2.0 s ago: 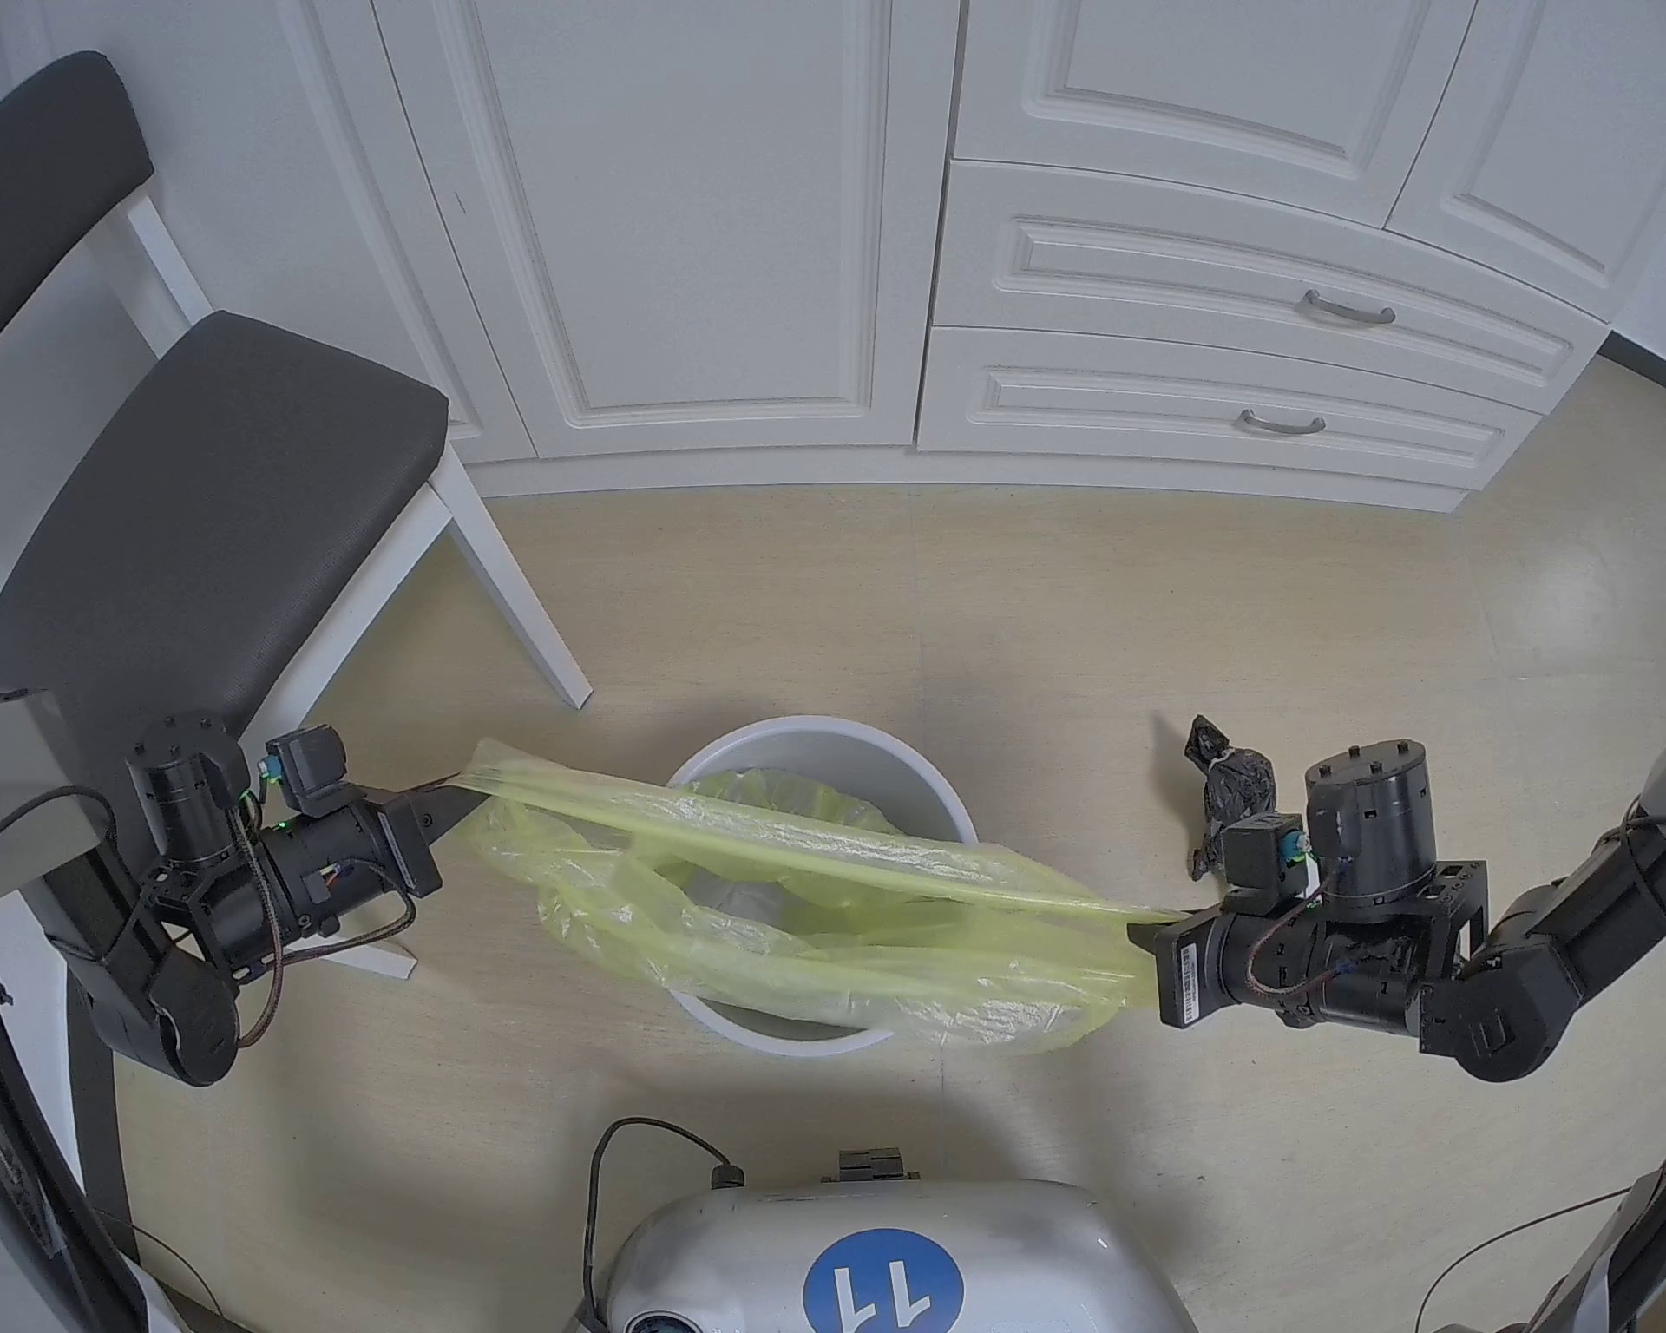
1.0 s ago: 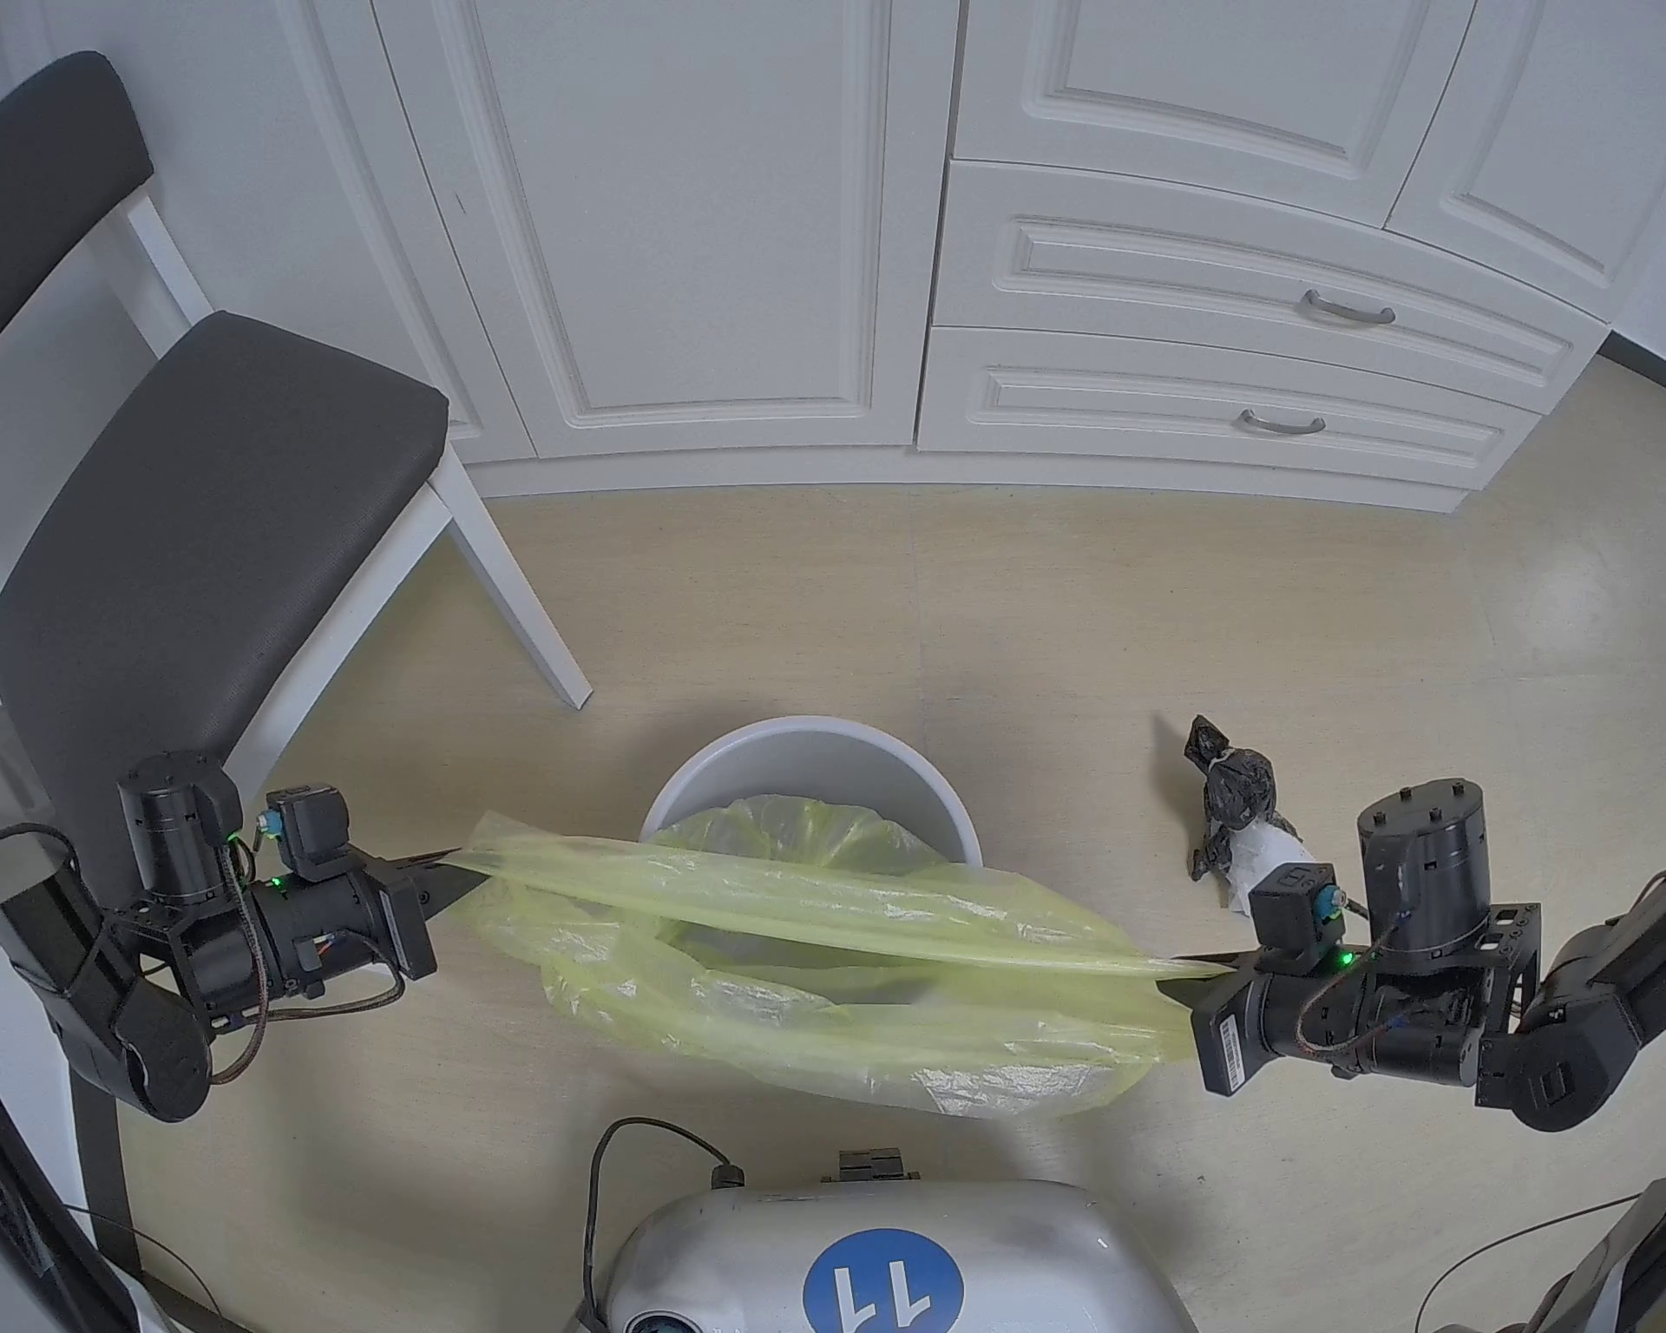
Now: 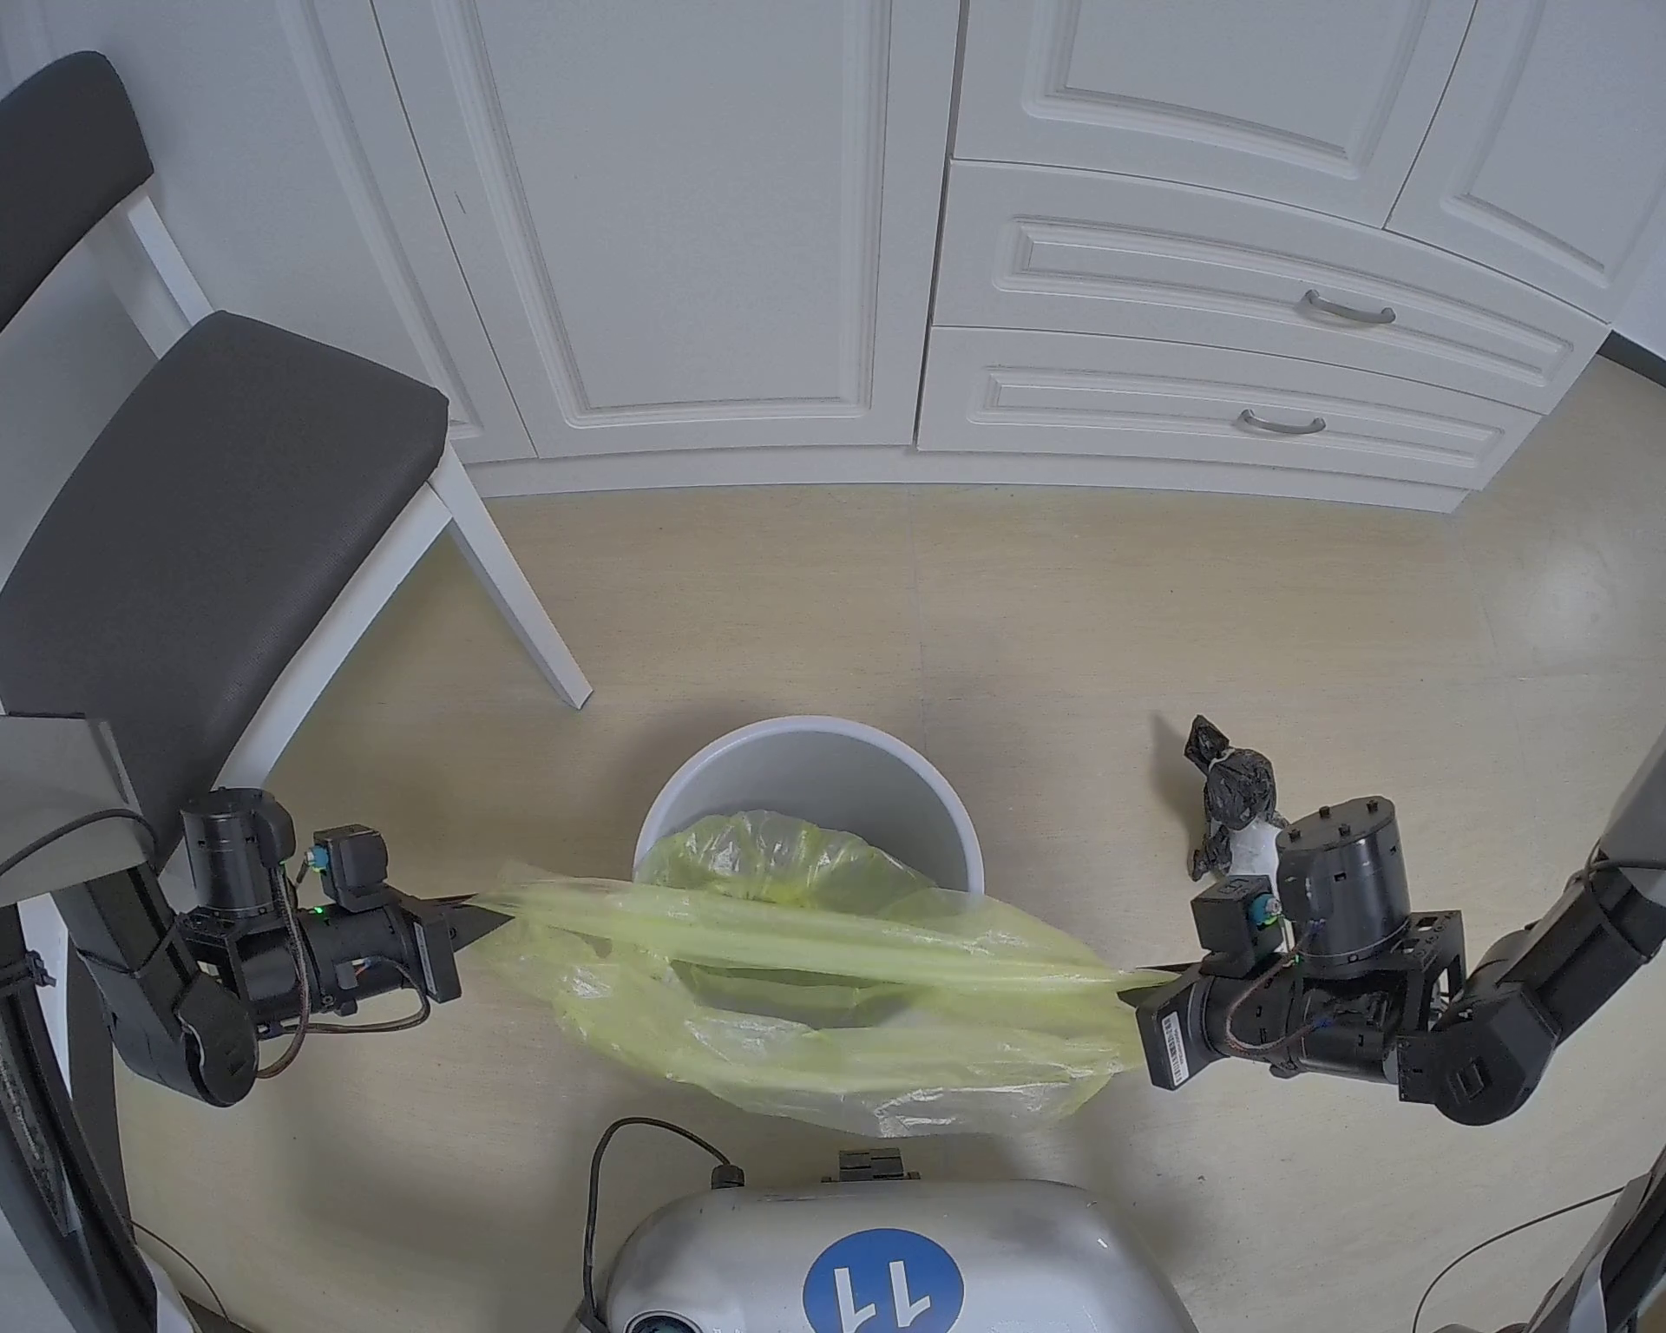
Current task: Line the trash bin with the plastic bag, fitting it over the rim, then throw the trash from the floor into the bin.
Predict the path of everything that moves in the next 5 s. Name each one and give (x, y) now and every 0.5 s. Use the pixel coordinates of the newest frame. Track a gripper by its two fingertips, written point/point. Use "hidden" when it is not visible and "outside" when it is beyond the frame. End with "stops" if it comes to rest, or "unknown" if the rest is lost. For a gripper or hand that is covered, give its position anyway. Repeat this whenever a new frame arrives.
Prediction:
yellow plastic bag: (817, 976) (826, 977) (832, 989) (817, 966) (816, 947) (814, 933) (815, 929) (832, 904) (854, 896) (837, 896) (823, 898)
robot's left gripper: (512, 904)/(516, 905) (463, 884)/(467, 886) (512, 974)/(516, 977) (526, 924)/(530, 926) (500, 819)/(503, 819) (470, 828)/(474, 829) (444, 883)/(447, 886) (431, 873)/(434, 876) (509, 901)/(511, 905) (565, 936)/(568, 940) (594, 893)/(596, 896)
robot's right gripper: (1122, 987)/(1128, 984) (1175, 1004)/(1180, 999) (1173, 1038)/(1178, 1032) (1114, 956)/(1120, 953) (1108, 889)/(1115, 886) (1182, 921)/(1188, 917) (1177, 847)/(1183, 843) (1196, 808)/(1201, 804) (1183, 773)/(1189, 770) (1084, 761)/(1088, 759) (936, 808)/(940, 807)

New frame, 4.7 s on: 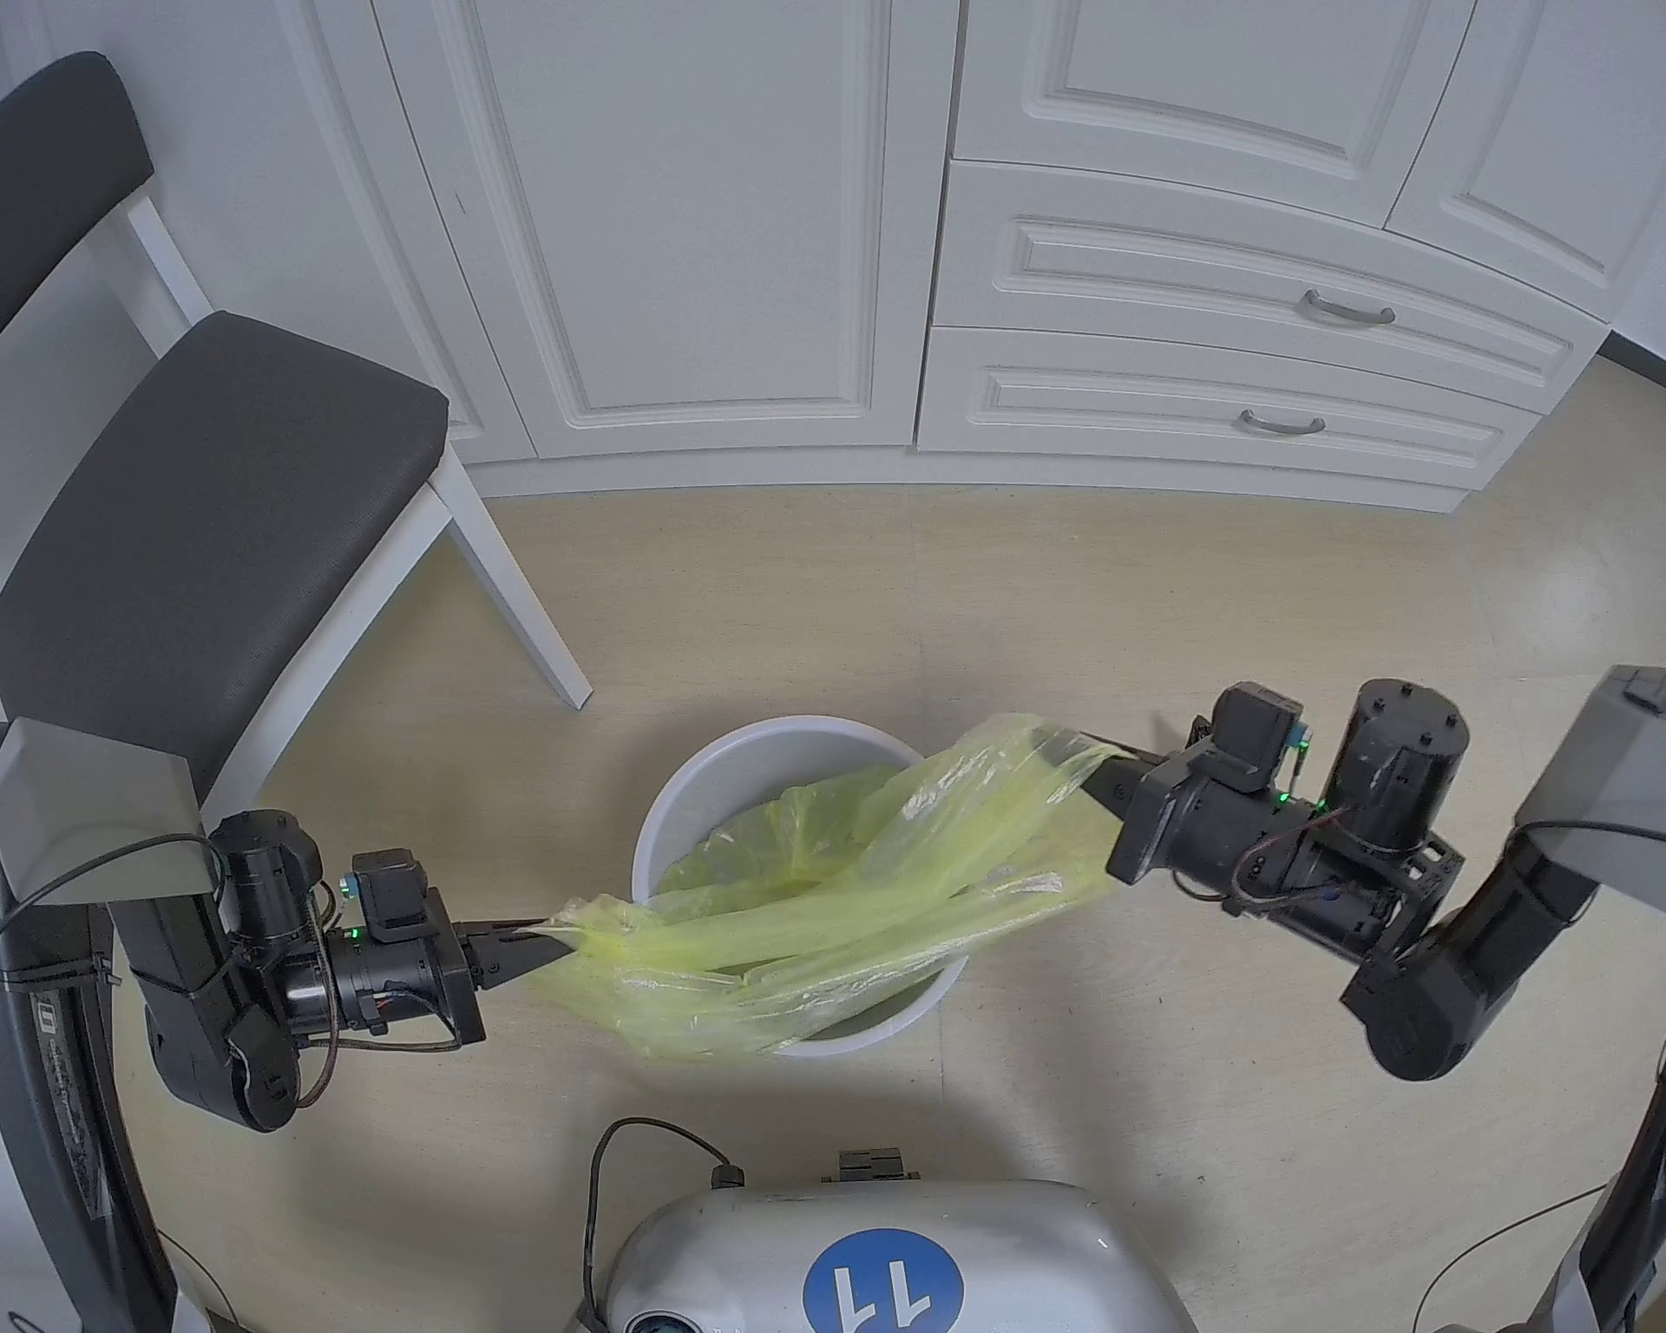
yellow plastic bag: (830, 896) (818, 899) (807, 902) (810, 886) (823, 858) (836, 863) (832, 932) (823, 975) (823, 965) (834, 956) (851, 948)
robot's left gripper: (577, 935)/(580, 939) (601, 878)/(603, 881) (642, 865)/(645, 869) (569, 745)/(575, 746) (570, 735)/(577, 737) (544, 805)/(550, 808) (550, 894)/(556, 898) (563, 914)/(569, 918) (544, 856)/(550, 860) (541, 846)/(547, 850) (516, 846)/(521, 849)
robot's right gripper: (1036, 743)/(1040, 741) (885, 842)/(888, 842) (879, 816)/(884, 816) (938, 719)/(942, 719) (1066, 712)/(1072, 711) (1134, 775)/(1140, 773) (1117, 910)/(1123, 905) (1076, 932)/(1082, 928) (1031, 972)/(1130, 874) (1111, 996)/(1147, 881) (1161, 1000)/(1175, 895)

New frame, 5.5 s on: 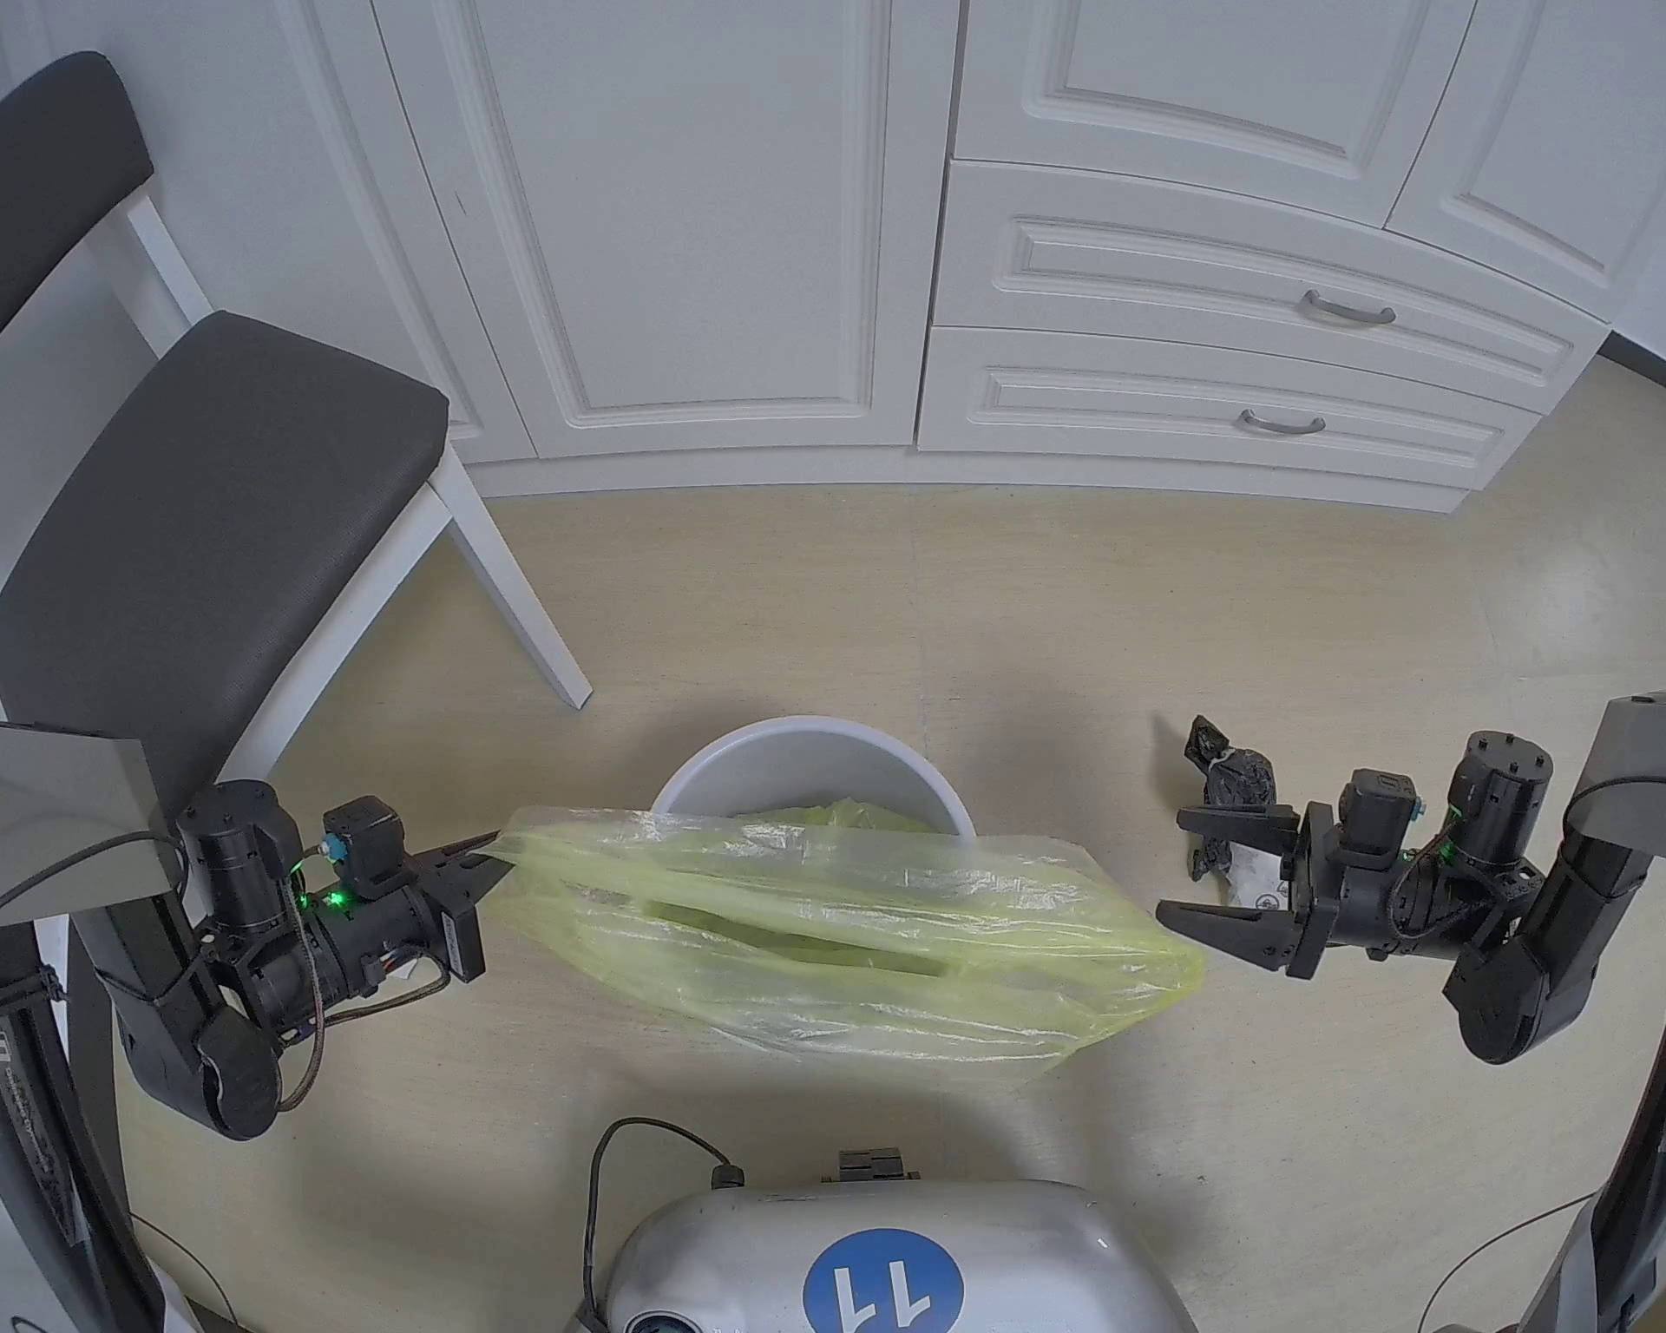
yellow plastic bag: (854, 932) (856, 945) (864, 954) (871, 955) (877, 929) (882, 903) (871, 934) (858, 958) (845, 956) (841, 950) (839, 942)
robot's left gripper: (515, 846)/(520, 849) (562, 904)/(567, 909) (611, 974)/(616, 980) (630, 899)/(635, 904) (671, 862)/(676, 867) (692, 768)/(697, 771) (673, 843)/(678, 846) (616, 948)/(652, 977) (555, 999)/(634, 1093) (559, 1031)/(633, 1129) (558, 1029)/(631, 1127)
robot's right gripper: (1163, 915)/(1182, 824) (1072, 804)/(1155, 751) (971, 790)/(1096, 730) (933, 770)/(1072, 691) (924, 730)/(1065, 654) (887, 741)/(1028, 665) (869, 775)/(1009, 694) (812, 930)/(948, 827) (762, 966)/(891, 863) (755, 972)/(868, 871) (791, 869)/(797, 864)

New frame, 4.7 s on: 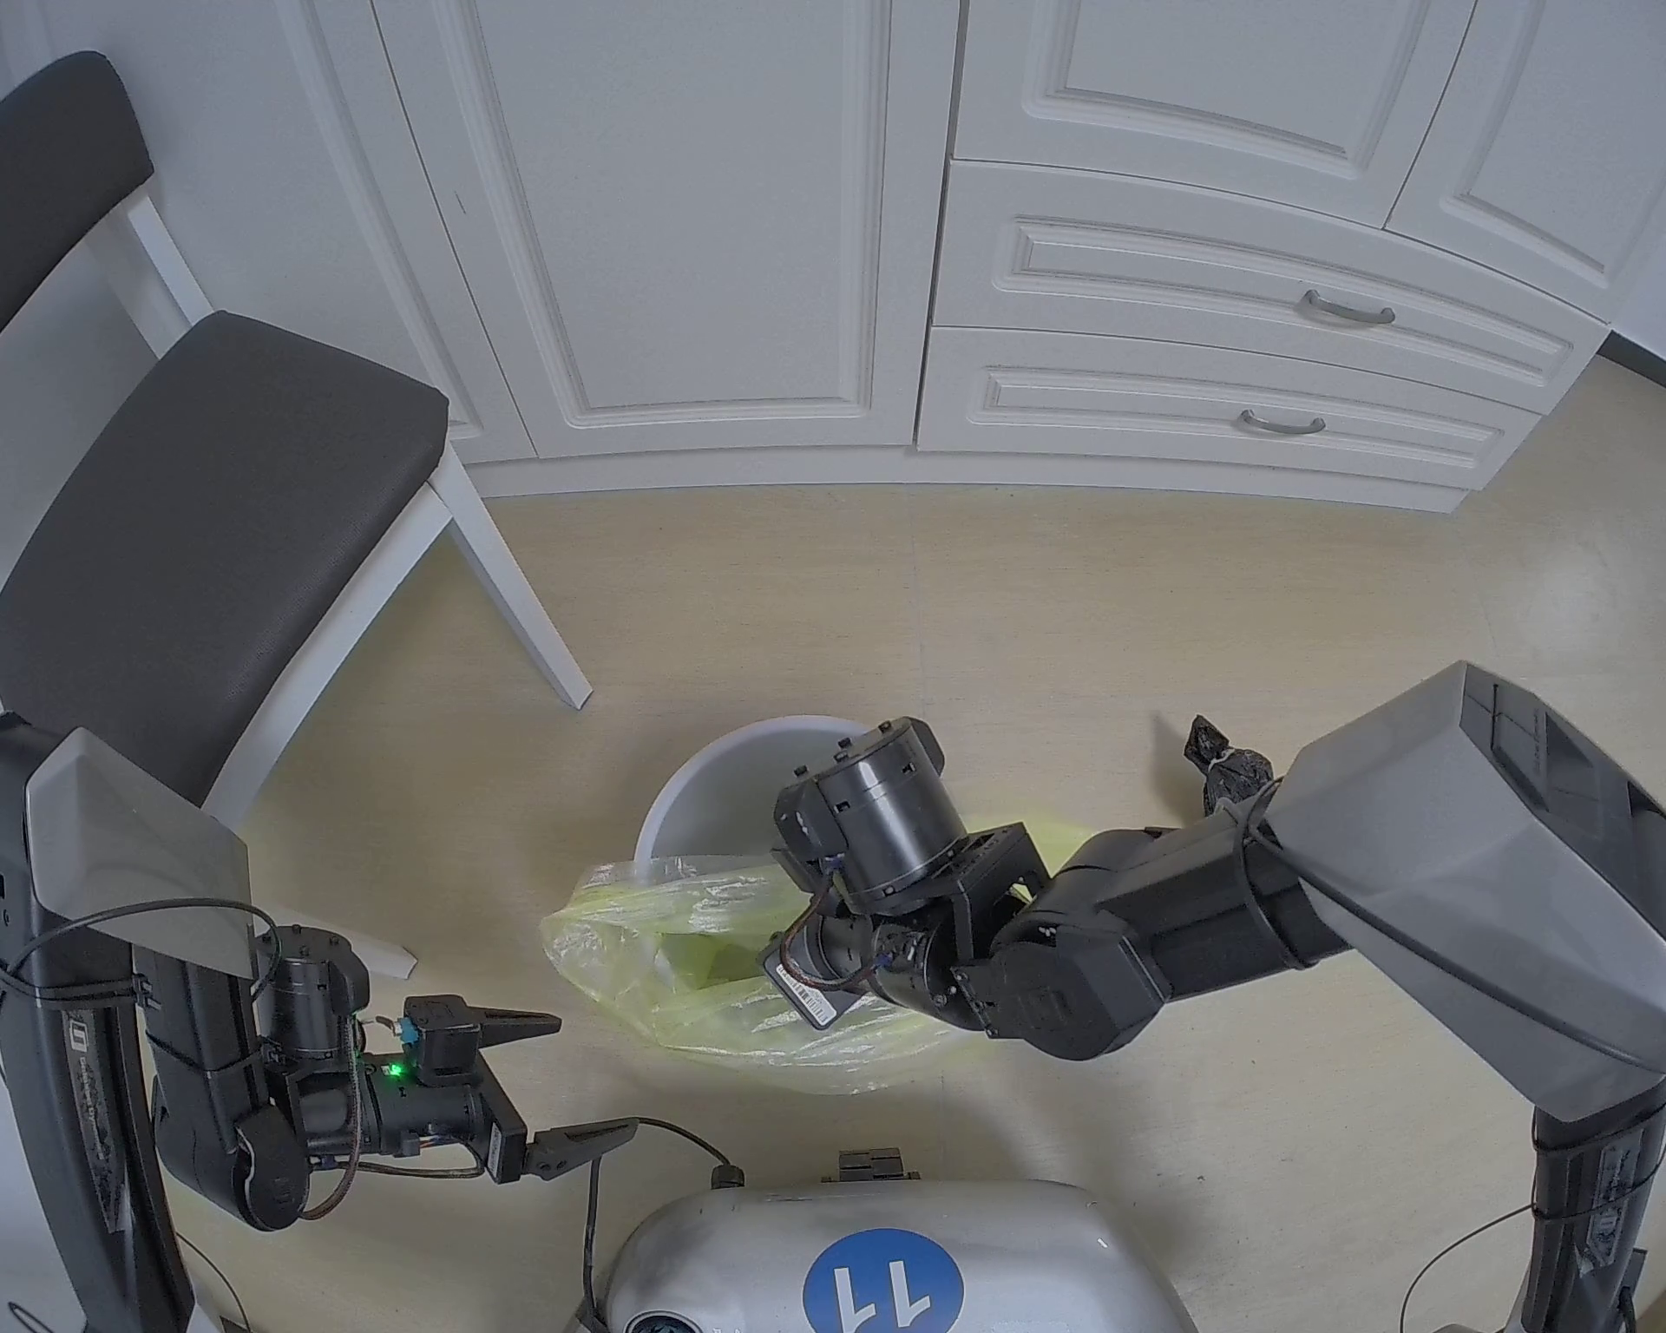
yellow plastic bag: (841, 950) (838, 939) (838, 937) (838, 934) (838, 930) (840, 929) (837, 931) (834, 928) stops
robot's right gripper: (781, 938)/(836, 890) (784, 838)/(791, 833) (668, 922)/(781, 835) (718, 924)/(816, 852) (689, 835)/(790, 778) (725, 875)/(817, 827) (683, 935)/(782, 864) (685, 934)/(779, 852) (699, 825)/(799, 731) (725, 926)/(806, 796) (773, 932)/(849, 813)

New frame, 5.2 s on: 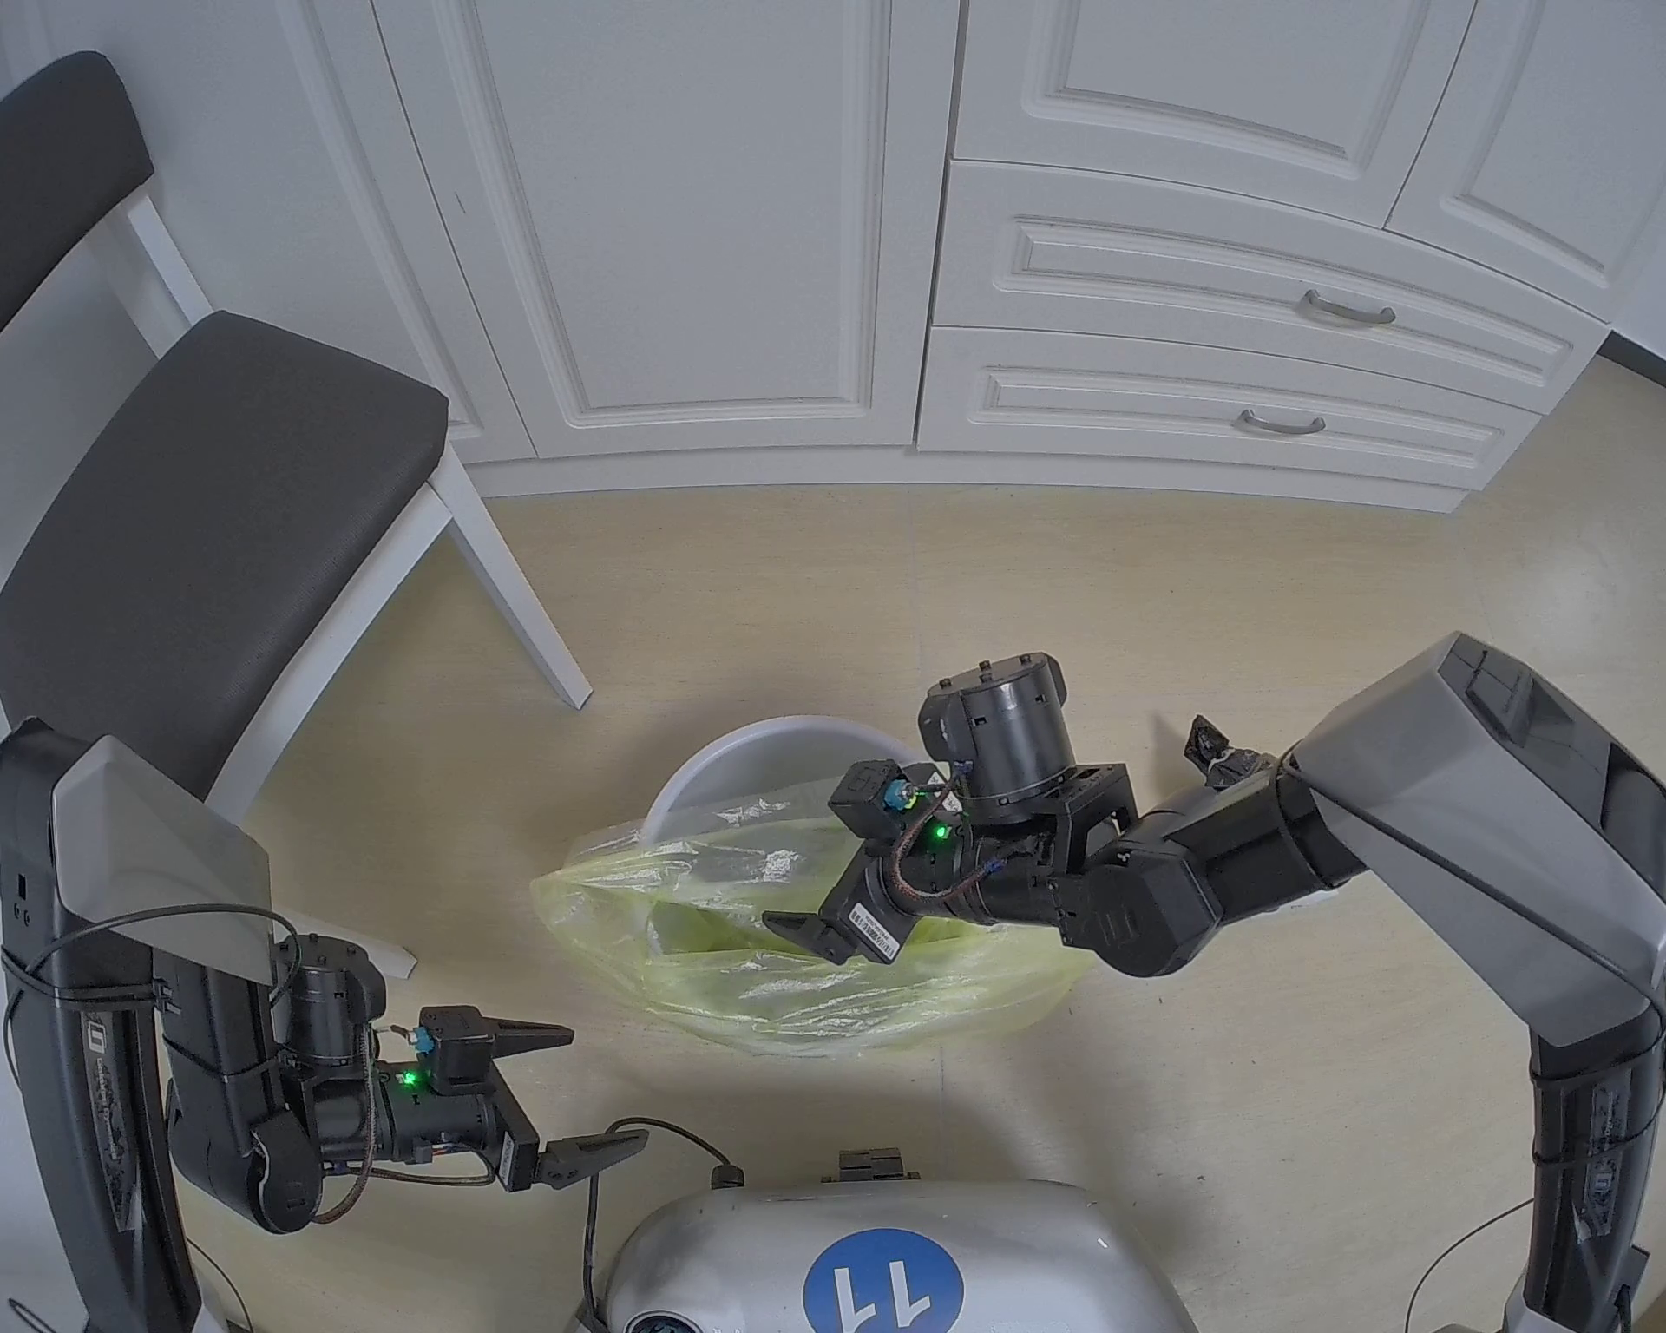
yellow plastic bag: (828, 919) (830, 919) (840, 843) (843, 801) (835, 813) (833, 816) (833, 818) (833, 818) (833, 818) (836, 833) (843, 854)
robot's left gripper: (571, 1044)/(642, 1141) (571, 1043)/(642, 1141) (573, 1040)/(644, 1138) (578, 1040)/(648, 1139) (582, 1028)/(653, 1130) (586, 1009)/(659, 1118) (583, 1001)/(656, 1111) (574, 992)/(649, 1101) (574, 992)/(648, 1099) (574, 985)/(649, 1093) (546, 939)/(627, 1056)
robot's right gripper: (771, 918)/(846, 802) (784, 878)/(795, 861) (819, 722)/(824, 717) (817, 601)/(823, 597) (777, 668)/(894, 604) (776, 659)/(905, 581) (727, 769)/(852, 679) (746, 974)/(849, 855) (755, 1023)/(849, 906) (781, 979)/(786, 973) (735, 1044)/(740, 1038)

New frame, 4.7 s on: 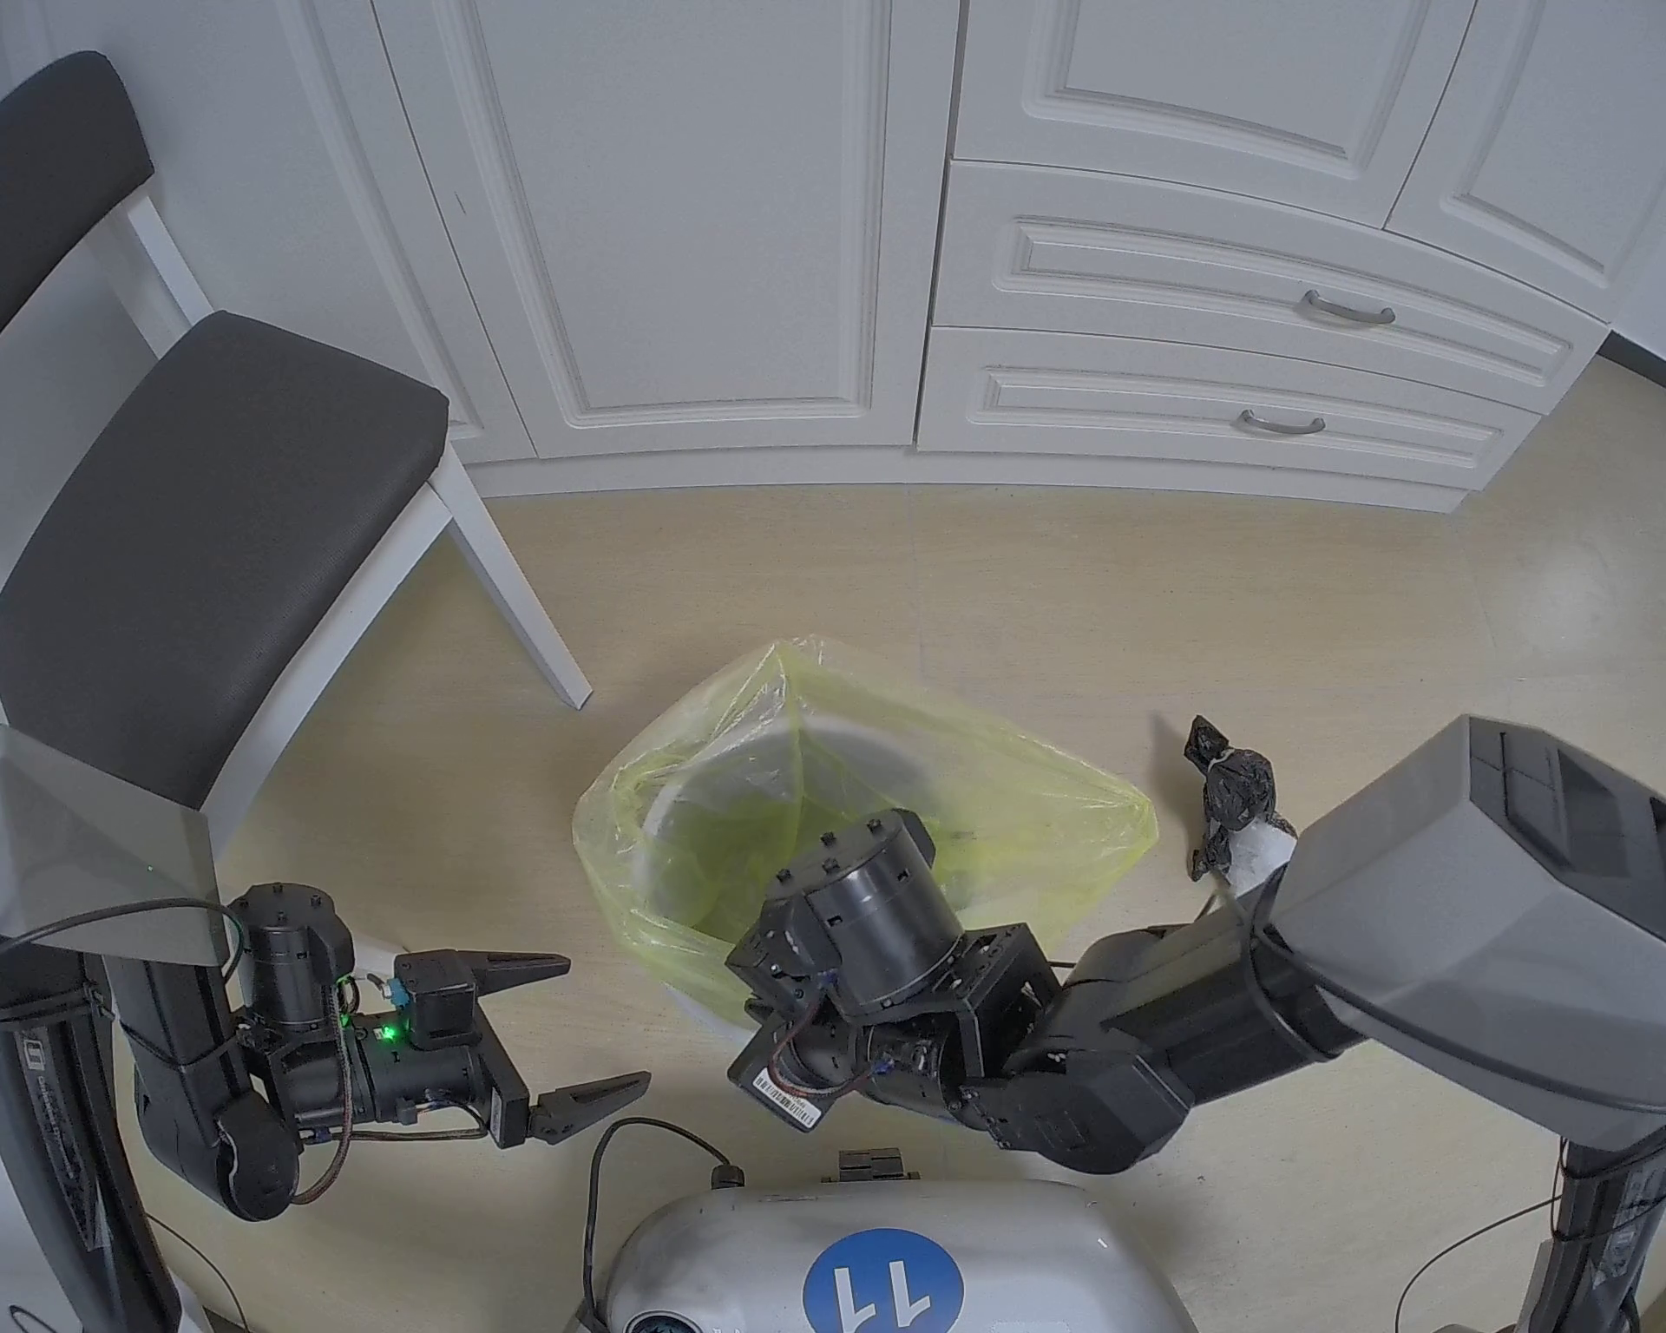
yellow plastic bag: (838, 844) (846, 862) (846, 862) (846, 861) (846, 858) (849, 864) (849, 875) stops
robot's left gripper: (567, 974)/(643, 1085) (538, 921)/(620, 1045) (533, 912)/(617, 1039) (534, 914)/(618, 1042) (536, 918)/(619, 1044) (535, 918)/(619, 1044) (543, 925)/(625, 1050) (566, 943)/(645, 1066) (533, 918)/(616, 1032) (479, 789)/(600, 840) (598, 812)/(723, 875)
robot's right gripper: (755, 1005)/(760, 999) (726, 1074)/(731, 1067) (690, 1086)/(739, 1016) (697, 1050)/(781, 950) (675, 986)/(680, 980) (669, 1054)/(674, 1048) (703, 1078)/(708, 1073) (641, 1140)/(723, 1051) (675, 1206)/(797, 1083) (802, 1115)/(951, 976) (886, 817)/(1032, 743)

